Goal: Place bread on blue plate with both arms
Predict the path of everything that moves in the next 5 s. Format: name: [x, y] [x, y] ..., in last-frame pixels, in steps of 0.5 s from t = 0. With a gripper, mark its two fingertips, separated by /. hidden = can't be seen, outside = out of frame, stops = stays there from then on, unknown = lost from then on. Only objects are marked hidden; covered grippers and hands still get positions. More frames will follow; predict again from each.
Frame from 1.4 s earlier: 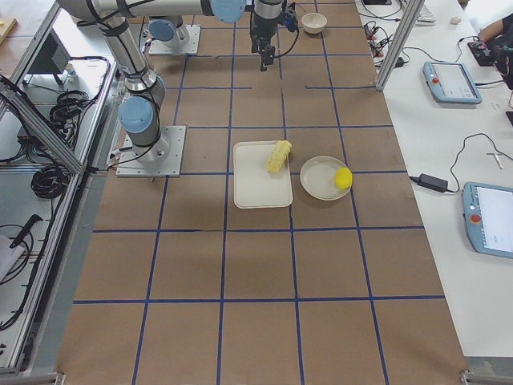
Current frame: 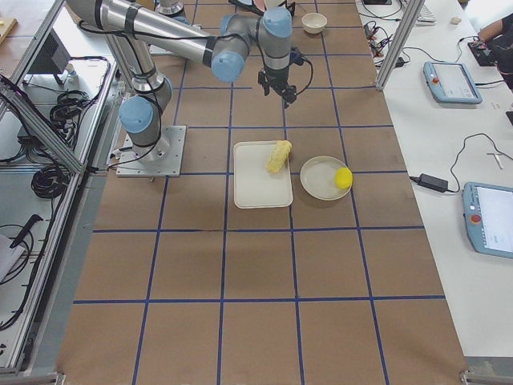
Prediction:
yellow ridged bread: [278, 156] [278, 156] [278, 156] [278, 154] [277, 150] [277, 147] [266, 122] [253, 93] [251, 77] stops
right gripper: [286, 107]/[266, 95] [300, 140]/[278, 131] [294, 152]/[274, 141] [291, 150]/[275, 141] [288, 145]/[277, 139] [286, 141]/[279, 137] [275, 116]/[270, 112] [264, 87]/[260, 83] [262, 70]/[258, 66] stops

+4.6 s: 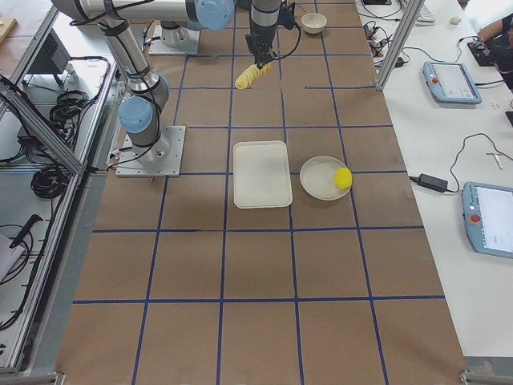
yellow ridged bread: [252, 75] [252, 75] [254, 77] [255, 80] [257, 81] [261, 77] [265, 72] [274, 74] [281, 78] [283, 84] [285, 87]
blue plate: hidden hidden hidden hidden [263, 48] [269, 65] [275, 82] stops
right gripper: [262, 68]/[259, 64] [263, 69]/[259, 65] [264, 71]/[260, 67] [265, 74]/[261, 70] [267, 75]/[263, 71] [271, 71]/[267, 67] [274, 67]/[270, 63] [283, 69]/[279, 65] [291, 72]/[285, 68] [296, 77]/[287, 71] [298, 79]/[288, 72]
left gripper: outside outside outside outside [265, 31]/[265, 34] [269, 47]/[269, 51] [274, 63]/[274, 67] outside outside outside outside

